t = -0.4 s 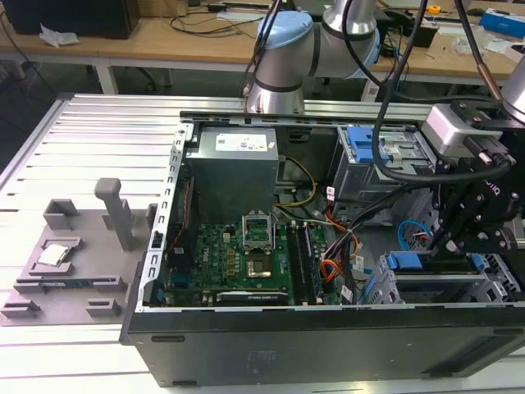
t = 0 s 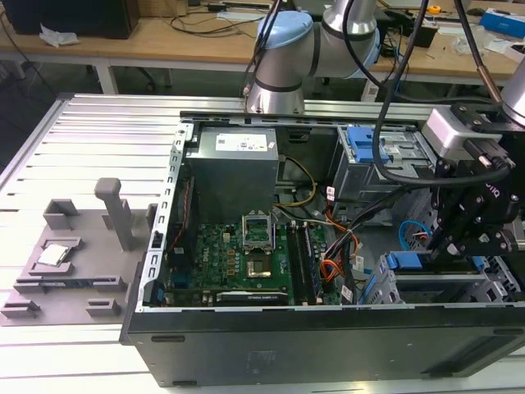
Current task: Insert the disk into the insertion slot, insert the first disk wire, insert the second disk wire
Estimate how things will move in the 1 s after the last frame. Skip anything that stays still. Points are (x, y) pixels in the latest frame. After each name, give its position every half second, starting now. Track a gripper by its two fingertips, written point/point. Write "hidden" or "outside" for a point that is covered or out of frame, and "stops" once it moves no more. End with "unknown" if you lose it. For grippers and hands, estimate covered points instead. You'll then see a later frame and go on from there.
gripper: (436, 249)/(439, 254) (438, 241)/(444, 251) (455, 224)/(456, 225)

